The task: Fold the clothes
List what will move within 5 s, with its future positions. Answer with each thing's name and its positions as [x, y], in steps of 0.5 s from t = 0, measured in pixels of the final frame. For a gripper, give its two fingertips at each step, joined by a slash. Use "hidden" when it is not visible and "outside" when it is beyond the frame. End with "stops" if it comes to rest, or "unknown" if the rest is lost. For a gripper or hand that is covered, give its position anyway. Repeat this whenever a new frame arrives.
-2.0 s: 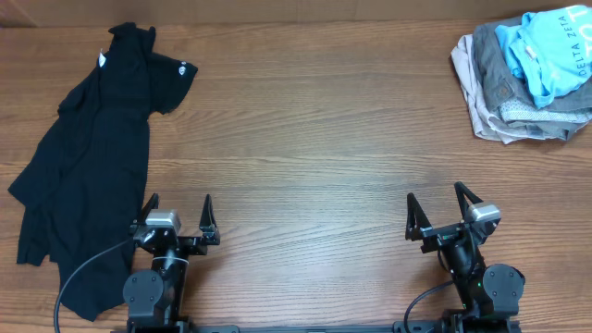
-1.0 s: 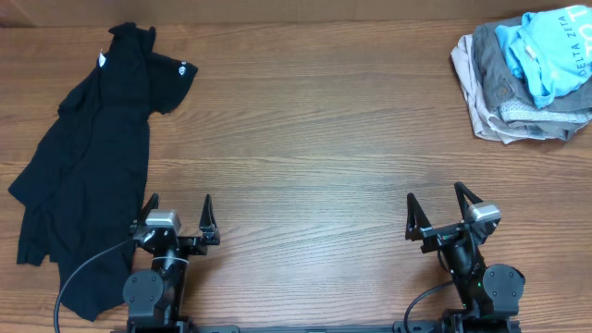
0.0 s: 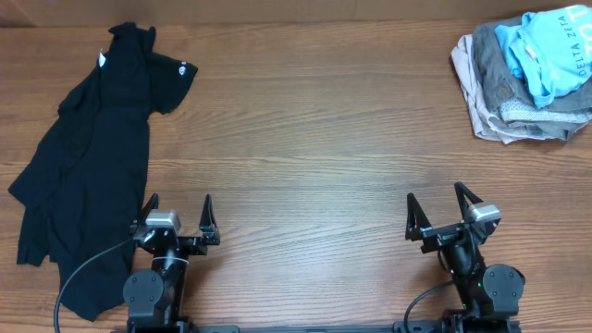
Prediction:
robot's left gripper: [158, 195]/[206, 195] [158, 195]/[207, 195] [158, 195]/[206, 195] [158, 195]/[206, 195] [158, 195]/[206, 195] [163, 197]/[210, 198] [155, 193]/[206, 194] [160, 170]/[209, 167] [168, 120]/[215, 114] [134, 108]/[177, 95] [60, 101]/[101, 80]
robot's right gripper: [408, 196]/[455, 184] [408, 196]/[454, 184] [408, 196]/[455, 184] [408, 196]/[455, 184] [408, 196]/[454, 184] [404, 198]/[449, 181] [408, 192]/[455, 171] [403, 159]/[447, 141] [382, 142]/[417, 135] [376, 146]/[408, 139] [376, 152]/[409, 146]

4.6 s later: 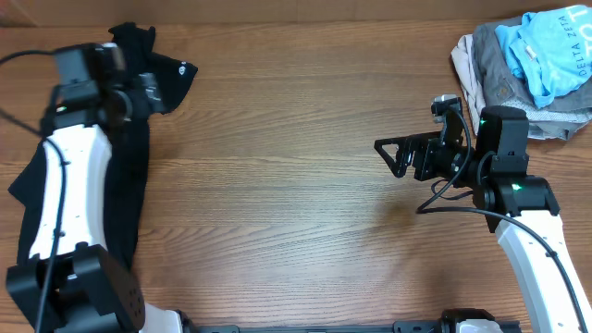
black shirt with white logos: [109, 139] [109, 139] [109, 139] [109, 139] [109, 139] [109, 139] [109, 139] [109, 139] [114, 137] [136, 126] [145, 101]
black garment with white tag: [83, 196] [83, 196] [83, 196] [83, 196] [83, 196] [83, 196] [83, 196] [83, 196] [85, 198] [94, 203] [112, 192]
robot's left gripper: [113, 107]/[154, 91] [57, 101]/[99, 80] [66, 110]/[105, 89] [83, 120]/[119, 101] [131, 104]/[163, 94] [169, 83]/[205, 84] [164, 93]/[195, 92] [177, 97]/[177, 97] [175, 102]/[176, 102] [181, 51]/[181, 51] outside
robot's right gripper: [376, 147]/[407, 140] [377, 154]/[410, 148] [375, 157]/[407, 154] [374, 159]/[406, 158] [375, 159]/[406, 157] [375, 160]/[406, 158] stops

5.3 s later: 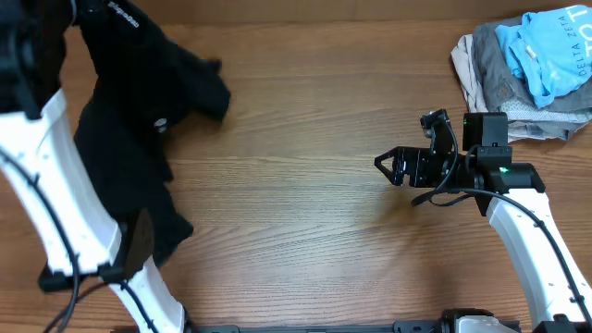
black shirt with white logos: [143, 93] [153, 106] [199, 130] [238, 136] [261, 141] stops
black garment with white tag: [125, 185] [134, 190] [134, 180] [138, 177] [141, 176] [141, 176] [141, 175] [138, 172] [85, 156] [70, 157] [67, 163]
robot's left gripper: outside outside outside [284, 5]/[313, 14] [207, 54]/[258, 58] [153, 84]/[203, 84] [141, 127]/[187, 126] [129, 124]/[130, 124] [18, 108]/[18, 108] [8, 115]/[54, 86] [138, 78]/[184, 72]
robot's right gripper: [376, 165]/[406, 164] [375, 165]/[405, 164] [374, 164]/[403, 163] [394, 153]/[423, 157] [408, 144]/[437, 151] [408, 145]/[437, 153] [408, 145]/[437, 153] [408, 146]/[436, 153] [408, 146]/[436, 153] [408, 145]/[437, 153] [409, 131]/[449, 137]

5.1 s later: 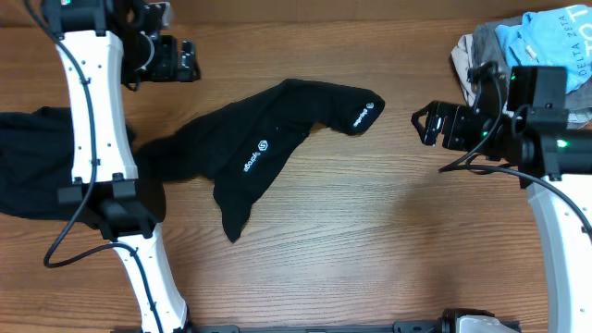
black shirt with white logos: [263, 141] [263, 141] [263, 141] [272, 147] [283, 156] [285, 155] [285, 157] [285, 157] [290, 156] [290, 137] [257, 127]
robot's left gripper: [154, 78]/[199, 74] [207, 87]/[249, 92] [252, 103]/[285, 113] [271, 128]/[272, 128] [304, 132]/[308, 134] [272, 131]/[314, 143] [226, 139]/[261, 148] [244, 154]/[265, 164] [248, 158]/[248, 158] [230, 68]/[230, 68] [205, 42]/[205, 42]
robot's right gripper: [412, 122]/[454, 126] [388, 128]/[429, 129] [389, 129]/[430, 130] [390, 126]/[431, 127] [418, 112]/[455, 122] [440, 114]/[477, 131] [439, 117]/[477, 133] [439, 118]/[477, 132] [439, 115]/[477, 129] [425, 113]/[460, 125] [383, 117]/[418, 118]

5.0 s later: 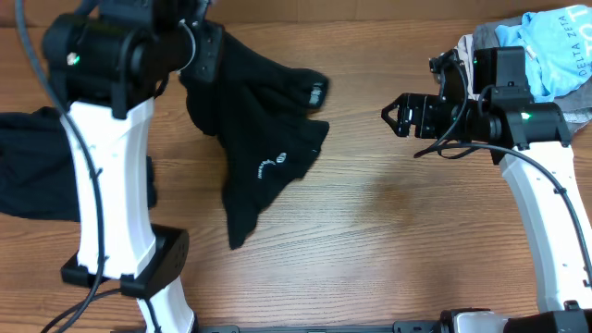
black shirt with white logos: [257, 127] [243, 132] [249, 122] [250, 141] [253, 157] [253, 157] [253, 157] [254, 154] [250, 145] [238, 152] [241, 161]
robot's left gripper: [205, 42]/[205, 42] [206, 48]/[206, 48] [226, 15]/[229, 16] [226, 74]/[227, 74] [249, 151]/[253, 152] [238, 142]/[261, 149] [240, 156]/[253, 160] [243, 130]/[243, 130] [209, 75]/[209, 75] [201, 80]/[202, 80] [209, 84]/[209, 84]
robot's right gripper: [383, 117]/[418, 118] [366, 119]/[399, 121] [348, 126]/[380, 127] [351, 127]/[383, 128] [374, 121]/[408, 126] [375, 122]/[408, 127] [376, 124]/[411, 129] [377, 124]/[411, 129] [371, 117]/[404, 122] [324, 112]/[355, 109] [272, 155]/[299, 148]

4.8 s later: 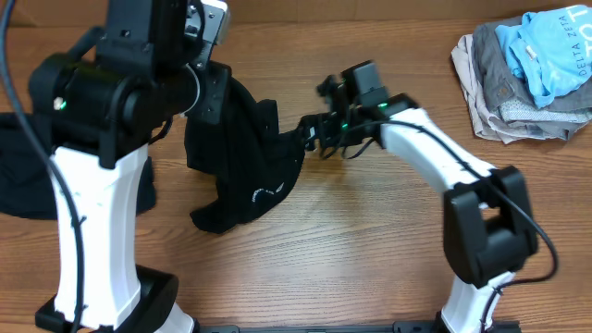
black shirt with white logos: [242, 157] [239, 166] [254, 168] [269, 170] [285, 172] [285, 172] [283, 156] [287, 120] [303, 101] [316, 94] [328, 50]
robot's left gripper: [213, 83]/[213, 83] [174, 95]/[175, 95] [151, 139]/[151, 139] [162, 148]/[163, 148] [163, 145]/[163, 145] [163, 144]/[163, 144] [163, 131]/[164, 131] [137, 65]/[137, 65] [133, 37]/[133, 37] [130, 12]/[130, 12] outside
robot's right gripper: [292, 143]/[321, 138] [274, 167]/[289, 165] [318, 181]/[320, 181] [362, 172]/[363, 172] [327, 119]/[351, 120] [330, 139]/[354, 139] [344, 127]/[344, 127] [414, 53]/[414, 53] [522, 50]/[522, 50] [505, 31]/[505, 31] outside

